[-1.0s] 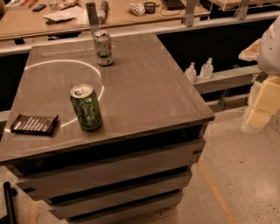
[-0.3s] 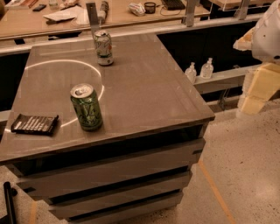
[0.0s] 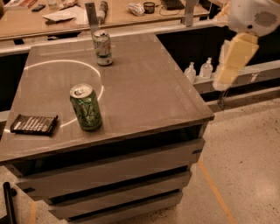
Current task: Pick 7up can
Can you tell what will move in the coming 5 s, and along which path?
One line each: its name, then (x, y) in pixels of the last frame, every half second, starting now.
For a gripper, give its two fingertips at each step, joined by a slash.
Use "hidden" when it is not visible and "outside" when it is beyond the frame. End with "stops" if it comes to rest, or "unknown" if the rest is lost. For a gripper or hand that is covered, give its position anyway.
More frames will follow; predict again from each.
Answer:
robot gripper: (219, 87)/(214, 22) (187, 64)/(189, 7) (176, 56)/(180, 1) (159, 53)/(163, 1) (132, 49)/(139, 3) (125, 50)/(136, 9) (122, 51)/(133, 11) (110, 53)/(123, 16) (98, 54)/(115, 23) (98, 55)/(115, 25) (96, 59)/(116, 31)

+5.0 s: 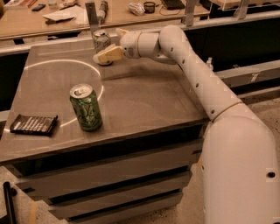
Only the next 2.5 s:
silver 7up can: (103, 48) (102, 49) (101, 50) (99, 48) (98, 40) (97, 34)
robot gripper: (96, 59)/(116, 31) (94, 55)/(111, 32) (93, 52)/(105, 34) (91, 46)/(101, 33) (90, 39)/(101, 24) (89, 34)/(101, 19)

